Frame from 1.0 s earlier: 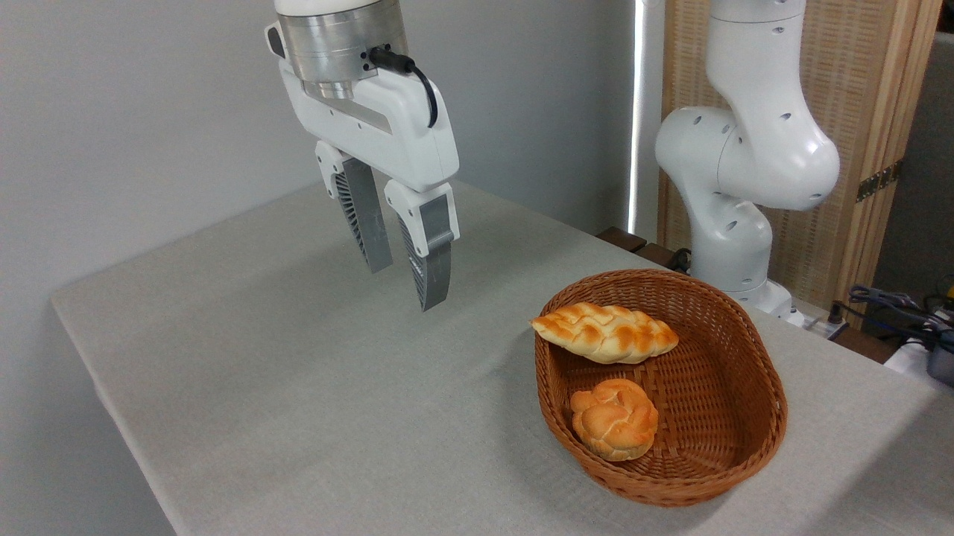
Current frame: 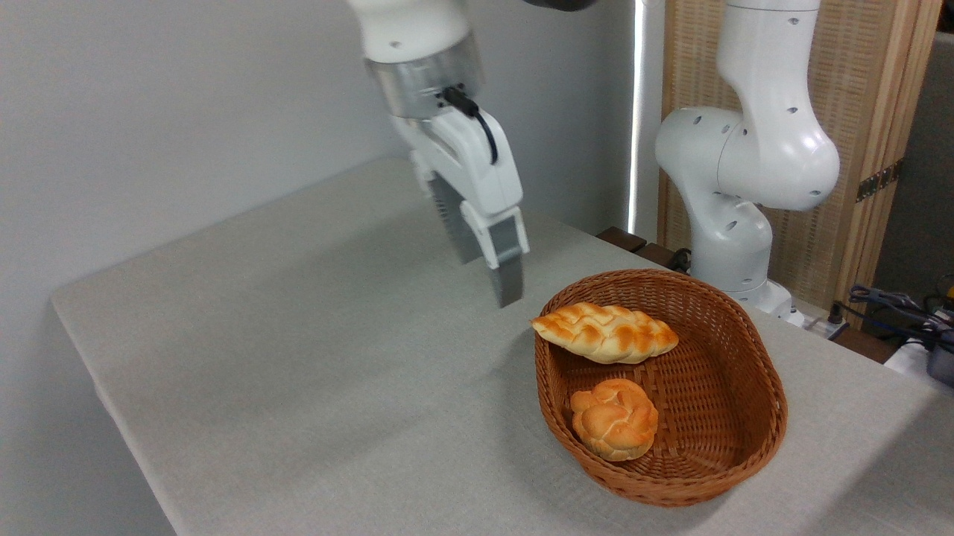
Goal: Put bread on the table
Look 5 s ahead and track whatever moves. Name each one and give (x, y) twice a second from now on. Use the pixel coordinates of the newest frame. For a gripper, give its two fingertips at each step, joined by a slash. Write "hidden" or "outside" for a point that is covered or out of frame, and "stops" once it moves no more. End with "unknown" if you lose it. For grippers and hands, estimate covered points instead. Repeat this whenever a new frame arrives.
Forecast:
long braided bread loaf: (605, 332) (605, 332) (605, 332) (605, 332) (604, 331) (588, 321) (492, 292) (346, 328) (337, 347) (332, 368) (331, 372)
robot gripper: (468, 262)/(510, 304) (579, 278)/(588, 331) (600, 299)/(601, 351) (599, 316)/(598, 362) (598, 317)/(597, 350) (584, 309)/(582, 332) (492, 282)/(488, 304) (348, 319)/(346, 341) (333, 331)/(340, 357) (309, 305)/(341, 340) (338, 269)/(390, 306)

